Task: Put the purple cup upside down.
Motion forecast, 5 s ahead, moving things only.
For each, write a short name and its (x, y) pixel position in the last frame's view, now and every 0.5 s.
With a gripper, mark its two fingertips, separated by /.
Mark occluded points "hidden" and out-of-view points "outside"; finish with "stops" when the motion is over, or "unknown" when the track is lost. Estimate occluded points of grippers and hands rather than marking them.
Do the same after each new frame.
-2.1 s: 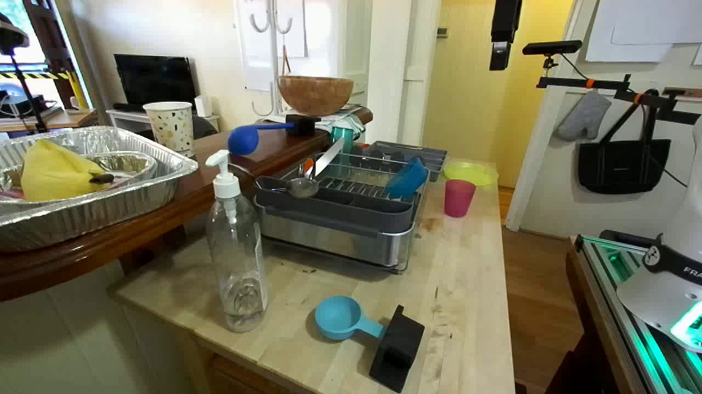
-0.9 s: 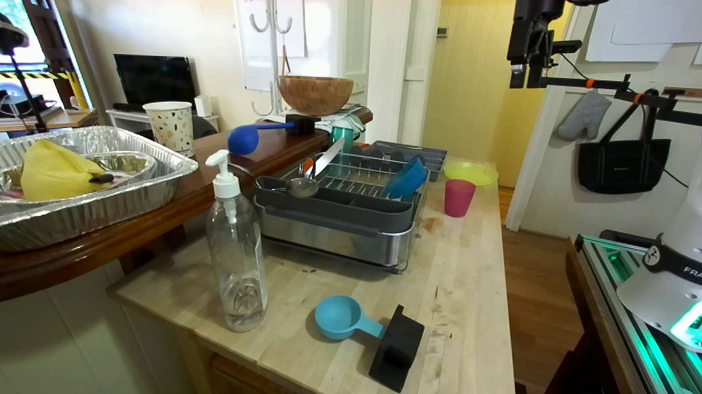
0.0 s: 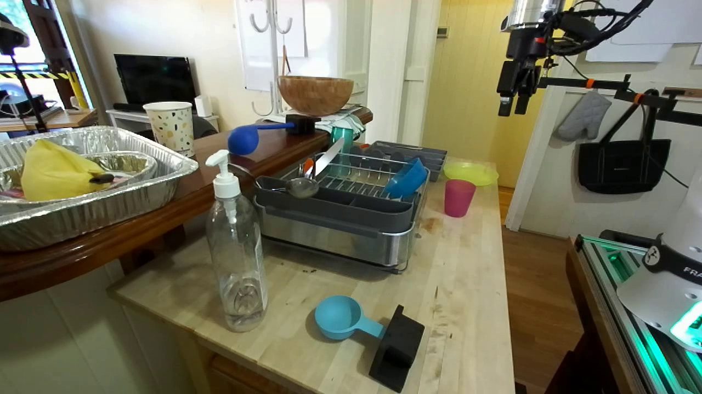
purple plastic cup: (460, 198) (460, 198) (460, 198) (460, 198) (460, 198) (460, 198) (459, 197) (458, 194) (458, 192) (465, 184) (466, 182)
gripper: (519, 115)/(504, 117) (515, 126)/(499, 129) (486, 138)/(468, 141) (480, 146)/(462, 148) (482, 158)/(466, 162) (477, 168)/(463, 174) (470, 180)/(459, 185) (462, 191)/(457, 194) (459, 189)/(459, 189) (467, 178)/(466, 179) (466, 174)/(466, 175)

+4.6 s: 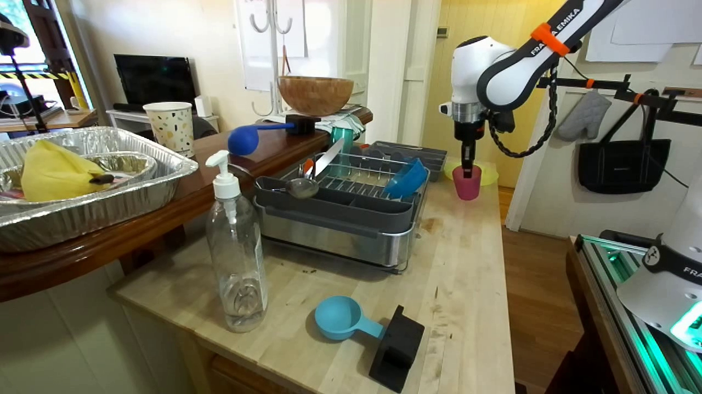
purple plastic cup: (466, 182) (466, 182) (462, 181) (459, 183) (457, 185) (456, 187) (455, 189) (455, 190) (452, 189) (446, 187) (439, 183)
gripper: (467, 176)/(467, 177) (466, 174)/(466, 175) (464, 171)/(465, 175) (461, 163)/(460, 180) (458, 157)/(455, 179) (457, 158)/(454, 180) (455, 161)/(452, 183) (453, 169)/(449, 190) (443, 172)/(434, 190) (448, 169)/(435, 184) (462, 157)/(444, 168)

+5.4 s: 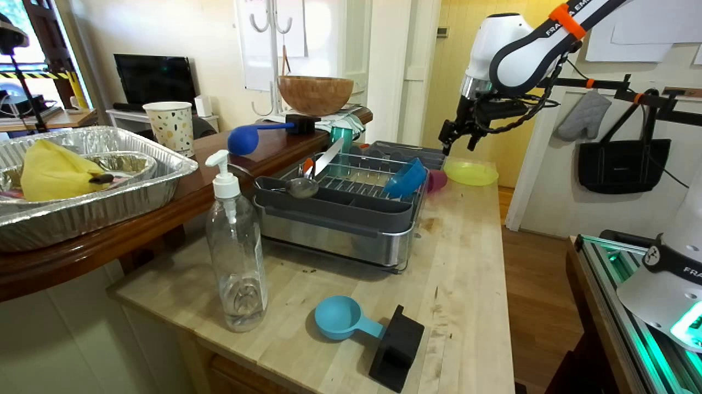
gripper: (469, 150)/(446, 155) (460, 150)/(434, 147) (447, 157)/(421, 147) (439, 167)/(414, 154) (444, 174)/(419, 163) (442, 177)/(417, 166) (439, 183)/(414, 173) (434, 185)/(415, 179) (437, 184)/(416, 183) (437, 175)/(418, 179) (436, 162)/(418, 168)

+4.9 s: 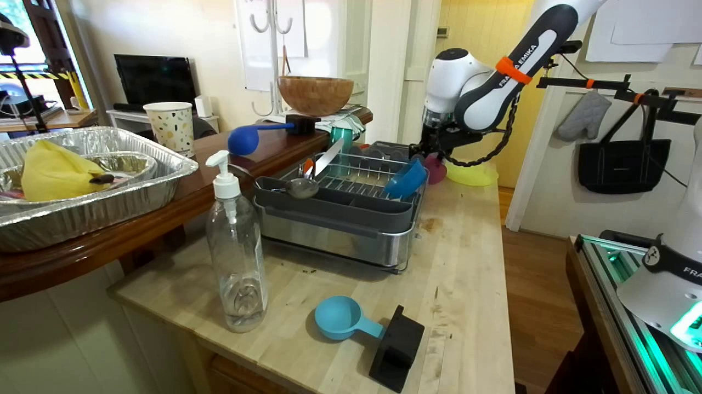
purple plastic cup: (432, 169) (435, 165) (436, 164) (437, 164) (435, 162) (433, 157) (431, 153) (431, 155) (433, 162) (431, 167) (429, 170)
gripper: (436, 166)/(418, 171) (437, 159)/(420, 164) (436, 154)/(420, 161) (436, 154)/(421, 161) (437, 154)/(421, 161) (439, 149)/(424, 158) (432, 146)/(416, 155) (430, 146)/(414, 154) (433, 154)/(417, 162) (433, 161)/(417, 170) (432, 161)/(416, 169)

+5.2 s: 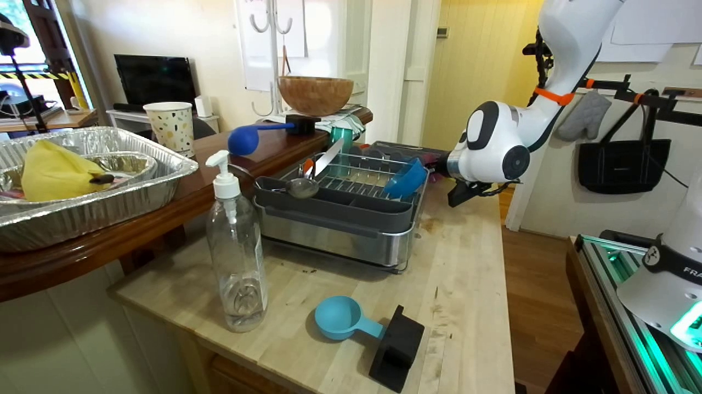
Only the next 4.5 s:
gripper: (431, 162)/(415, 170) (431, 165)/(415, 173) (434, 164)/(412, 174) (435, 163)/(413, 172) (441, 157)/(419, 167) (446, 150)/(424, 159) (452, 146)/(431, 153) (458, 136)/(435, 137) (464, 130)/(439, 122) (465, 126)/(439, 117)

